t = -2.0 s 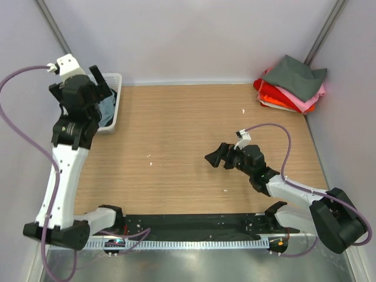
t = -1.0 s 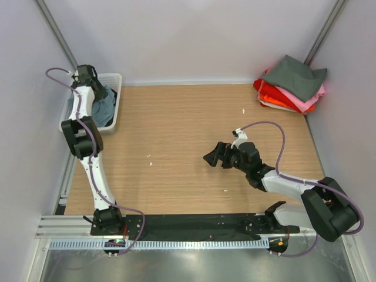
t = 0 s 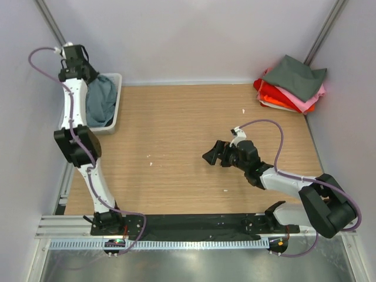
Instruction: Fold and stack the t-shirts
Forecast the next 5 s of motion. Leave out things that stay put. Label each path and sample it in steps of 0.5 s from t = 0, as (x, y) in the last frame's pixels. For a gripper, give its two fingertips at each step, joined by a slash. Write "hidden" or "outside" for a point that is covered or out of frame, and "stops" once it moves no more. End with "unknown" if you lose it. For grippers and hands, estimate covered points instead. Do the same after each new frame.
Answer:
blue-grey t-shirt: (98, 101) (122, 72) (178, 175) (179, 175) (178, 173) (177, 168) (182, 161) stops
robot's left gripper: (95, 76)/(95, 76) (78, 19)/(78, 19) (126, 133)/(141, 121) (122, 155)/(138, 144) (115, 158)/(133, 148) (115, 159)/(133, 149) (116, 159)/(133, 149) (129, 165)/(142, 155) (135, 163)/(145, 154) (148, 166)/(157, 158) (151, 169)/(156, 165)
robot's right gripper: (203, 156)/(218, 156) (206, 154)/(220, 154) (221, 143)/(238, 143) (194, 192)/(210, 185) (171, 224)/(186, 210) (186, 215)/(187, 215) (222, 166)/(244, 164) (208, 174)/(228, 173) (204, 180)/(223, 179) (202, 181)/(221, 180) (204, 183)/(223, 181)

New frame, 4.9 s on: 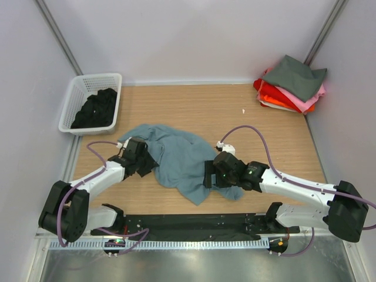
blue-grey t-shirt: (182, 162) (182, 162) (182, 162) (181, 162) (181, 162) (181, 162) (181, 160) (190, 153) (187, 162) (188, 168) (194, 157)
robot's left gripper: (151, 170)/(157, 164) (147, 169)/(155, 163) (148, 167)/(152, 164) (150, 166)/(150, 166) (150, 165)/(150, 165) (150, 165)/(150, 165) (149, 164)/(149, 164) (117, 124)/(117, 124) (54, 137)/(55, 137) (82, 93)/(82, 93) (135, 99)/(144, 96)
robot's right gripper: (204, 183)/(223, 181) (204, 183)/(223, 182) (204, 184)/(223, 182) (203, 185)/(222, 183) (196, 208)/(215, 203) (196, 196)/(212, 195) (202, 191)/(202, 191) (229, 142)/(229, 142) (314, 131)/(314, 131) (278, 74)/(279, 74) (213, 81)/(231, 79)

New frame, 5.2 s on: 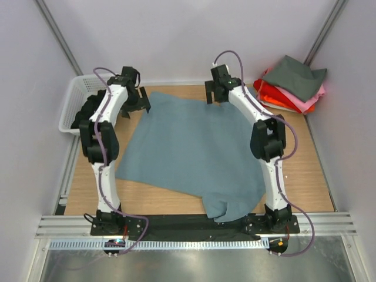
blue-grey t-shirt: (197, 150) (204, 145) (203, 145) (197, 142) (192, 141) stops
robot's left gripper: (132, 117)/(148, 111) (132, 135)/(148, 128) (140, 155)/(153, 148) (139, 170)/(148, 164) (135, 163)/(150, 154) (129, 173)/(144, 163) (131, 178)/(144, 166) (132, 178)/(144, 167) (132, 179)/(144, 168) (131, 178)/(142, 168) (120, 183)/(131, 171)
robot's right gripper: (212, 101)/(230, 98) (220, 110)/(240, 112) (220, 121)/(237, 123) (200, 108)/(216, 109) (198, 108)/(215, 107) (213, 124)/(235, 124) (222, 204)/(241, 205) (221, 199)/(237, 200) (221, 198)/(235, 198) (227, 197)/(229, 197) (230, 193)/(231, 193)

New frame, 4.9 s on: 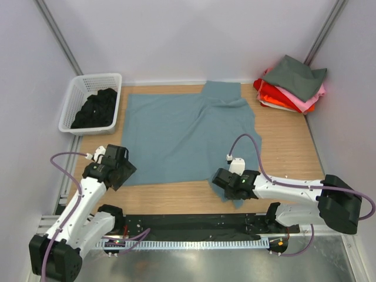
blue-grey t-shirt: (192, 140) (192, 140) (192, 140) (192, 140) (192, 136) (192, 128) (192, 124) stops
robot's left gripper: (122, 182)/(132, 171) (118, 188)/(127, 177) (120, 183)/(124, 179) (124, 177)/(124, 177) (126, 163)/(126, 163) (127, 149)/(127, 149) (129, 142)/(130, 142) (129, 132)/(129, 132) (130, 135)/(130, 135) (129, 135)/(129, 135) (122, 132)/(131, 126)
robot's right gripper: (229, 194)/(231, 194) (232, 191)/(233, 191) (232, 191)/(233, 191) (235, 192)/(236, 192) (231, 175)/(233, 175) (237, 150)/(238, 150) (240, 136)/(241, 135) (233, 127)/(234, 126) (231, 123)/(232, 122) (231, 117)/(232, 117) (228, 116)/(240, 107)

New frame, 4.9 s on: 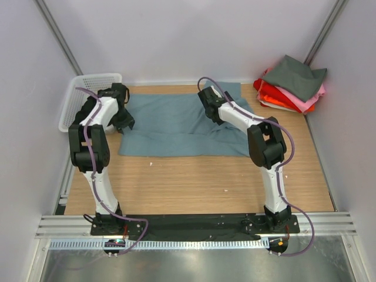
blue-grey t-shirt: (192, 123) (192, 123) (192, 123) (192, 123) (192, 123) (193, 125) (196, 133) (196, 136) stops
robot's left gripper: (124, 133)/(130, 129) (119, 138)/(131, 129) (121, 162)/(134, 151) (120, 162)/(131, 152) (123, 153)/(125, 151) (125, 154)/(125, 154) (124, 162)/(124, 162) (115, 158)/(129, 145) (110, 165)/(128, 155) (109, 170)/(127, 159) (108, 170)/(126, 159)
robot's right gripper: (228, 119)/(240, 109) (235, 126)/(253, 125) (249, 154)/(264, 162) (252, 150)/(259, 154) (254, 152)/(256, 153) (258, 155)/(259, 155) (266, 161)/(268, 162) (262, 149)/(277, 162) (228, 139)/(237, 143) (225, 135)/(230, 137) (207, 126)/(217, 129)

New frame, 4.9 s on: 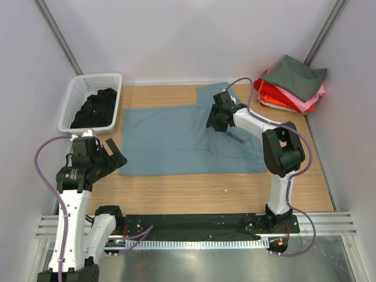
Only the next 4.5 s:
robot's left gripper: (108, 170)/(126, 159) (108, 170)/(125, 159) (108, 170)/(125, 159) (107, 170)/(125, 159) (108, 170)/(125, 159) (108, 170)/(125, 159) (108, 170)/(125, 159) (105, 170)/(122, 159) (109, 154)/(124, 142) (129, 120)/(143, 110)
robot's right gripper: (208, 126)/(216, 130) (220, 130)/(231, 133) (225, 137)/(235, 139) (235, 111)/(244, 114) (223, 78)/(239, 83) (220, 79)/(234, 85) (218, 81)/(227, 86) (220, 86)/(220, 87) (225, 87)/(225, 87) (234, 75)/(235, 75)

